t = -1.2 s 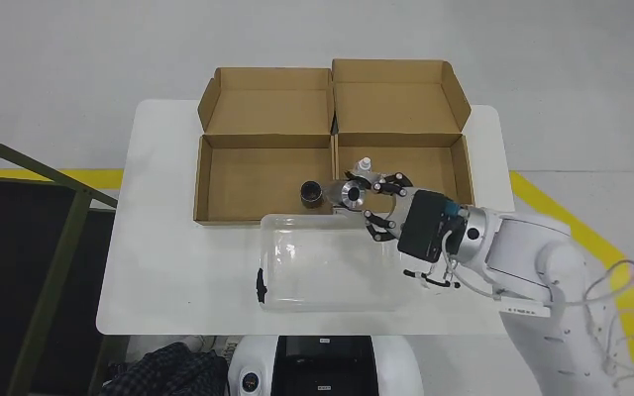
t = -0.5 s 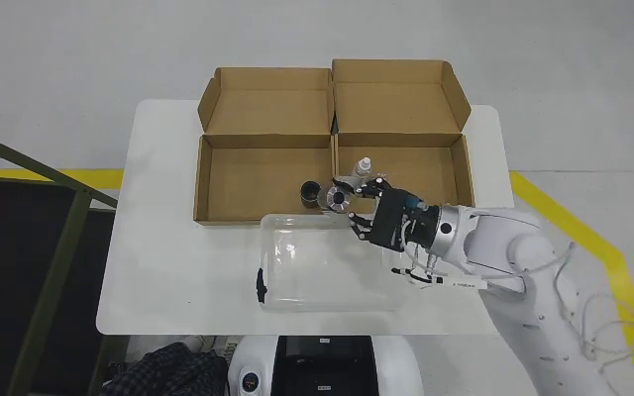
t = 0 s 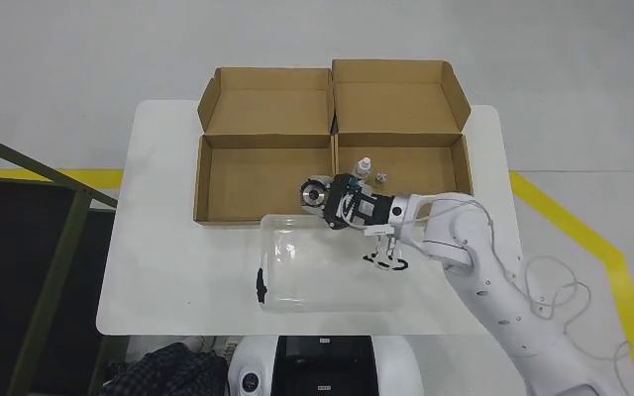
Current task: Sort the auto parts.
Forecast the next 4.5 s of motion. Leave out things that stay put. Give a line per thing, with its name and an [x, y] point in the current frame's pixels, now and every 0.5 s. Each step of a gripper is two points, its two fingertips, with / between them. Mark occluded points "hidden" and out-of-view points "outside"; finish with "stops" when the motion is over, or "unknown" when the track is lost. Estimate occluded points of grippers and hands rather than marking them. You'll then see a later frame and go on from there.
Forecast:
robot's right gripper: [303, 204]/[309, 186] [290, 196]/[296, 180] [296, 172]/[304, 159] [302, 163]/[311, 151] [303, 167]/[316, 150] [293, 167]/[310, 144] [286, 176]/[304, 145] [324, 194]/[359, 143] [387, 204]/[443, 152] [441, 218]/[503, 182]

